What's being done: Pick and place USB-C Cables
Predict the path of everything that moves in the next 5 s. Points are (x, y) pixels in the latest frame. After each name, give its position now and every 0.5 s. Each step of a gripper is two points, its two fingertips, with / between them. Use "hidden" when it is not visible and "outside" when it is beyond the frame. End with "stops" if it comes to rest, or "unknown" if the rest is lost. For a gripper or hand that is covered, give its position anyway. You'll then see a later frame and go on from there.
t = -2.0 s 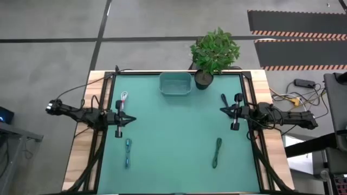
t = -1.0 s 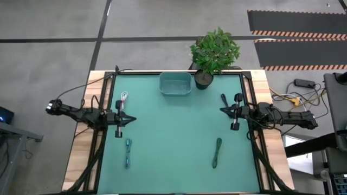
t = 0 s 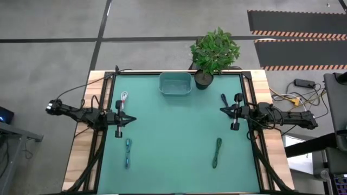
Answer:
robot's left gripper: (136, 119)/(136, 119) (136, 119)/(136, 119) (136, 119)/(136, 119) (135, 119)/(135, 119) (135, 117)/(135, 117) (130, 112)/(130, 112) (128, 111)/(128, 111) (127, 110)/(127, 110) (127, 108)/(127, 108) (127, 107)/(127, 107) (128, 105)/(128, 105)
robot's right gripper: (218, 111)/(218, 111) (218, 111)/(218, 111) (218, 112)/(218, 112) (218, 112)/(218, 112) (218, 106)/(218, 106) (213, 112)/(213, 112) (204, 120)/(204, 120) (211, 118)/(211, 118) (222, 110)/(222, 110) (224, 106)/(224, 105) (223, 106)/(229, 104)

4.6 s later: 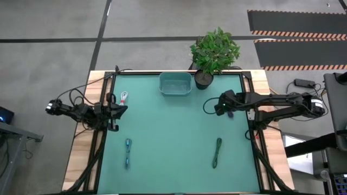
dark blue coiled cable: (227, 106) (227, 106) (227, 106) (227, 106) (226, 106) (226, 107) (226, 108) (221, 111) (212, 115) (204, 117) (198, 118)
robot's left gripper: (127, 107)/(127, 107) (128, 105)/(128, 105) (128, 105)/(128, 105) (127, 105)/(127, 105) (127, 105)/(127, 105) (127, 105)/(127, 105) (127, 105)/(127, 105) (127, 105)/(127, 105) (127, 105)/(127, 105) (125, 103)/(125, 103) (120, 100)/(120, 100)
robot's right gripper: (223, 105)/(225, 105) (224, 106)/(230, 104) (222, 107)/(228, 105) (222, 104)/(229, 102) (221, 103)/(227, 101) (222, 103)/(224, 102) (223, 103)/(223, 103) (219, 106)/(219, 106) (208, 112)/(208, 112) (199, 116)/(199, 116) (192, 116)/(192, 116)

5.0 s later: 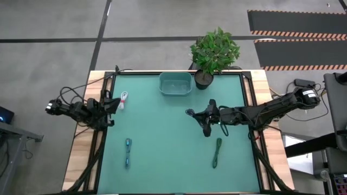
dark blue coiled cable: (198, 118) (182, 117) (168, 115) (164, 106) (160, 102) (159, 94) (165, 87) hidden hidden (175, 80) (175, 80)
robot's right gripper: (192, 116)/(192, 116) (177, 117)/(177, 116) (165, 115)/(165, 114) (162, 105)/(162, 105) (157, 103)/(157, 103) (156, 95)/(156, 95) (162, 86)/(162, 86) (166, 84)/(166, 84) (168, 82)/(168, 82) (171, 78)/(171, 78) (172, 76)/(172, 76)

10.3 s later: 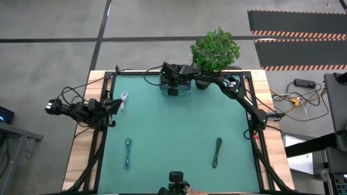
robot's left gripper: (122, 101)/(122, 101) (122, 101)/(122, 101) (122, 101)/(122, 101) (122, 101)/(122, 101) (122, 101)/(122, 101) (125, 100)/(125, 100) (133, 105)/(133, 105) (141, 109)/(141, 109) (144, 112)/(144, 112) (148, 111)/(148, 111) (144, 120)/(144, 120)
robot's right gripper: (170, 82)/(171, 81) (171, 82)/(171, 81) (171, 82)/(171, 82) (171, 82)/(171, 82) (171, 83)/(171, 81) (165, 92)/(165, 90) (171, 110)/(170, 108) (175, 126)/(175, 124) (176, 126)/(176, 124) (186, 120)/(186, 118) (191, 117)/(191, 115)

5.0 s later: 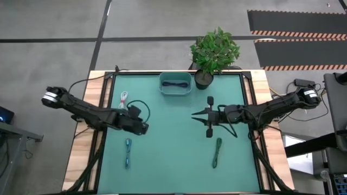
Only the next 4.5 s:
white coiled cable: (123, 100) (123, 100) hidden (123, 100) (123, 100) (123, 100) (123, 100) (133, 100) (143, 100) (153, 100)
robot's left gripper: (144, 120)/(144, 120) (133, 115)/(133, 115) (128, 108)/(128, 108) (125, 100)/(129, 102) (124, 97)/(129, 100) (123, 99)/(128, 101) (125, 99)/(126, 99) (130, 99)/(130, 100) (140, 101)/(141, 102) (155, 101)/(155, 102)
robot's right gripper: (191, 117)/(191, 115) (192, 116)/(192, 114) (192, 115)/(192, 113) (192, 116)/(192, 114) (192, 116)/(192, 114) (192, 116)/(192, 114) (193, 116)/(194, 113) (198, 115)/(198, 113) (201, 114)/(201, 112) (203, 115)/(203, 113)

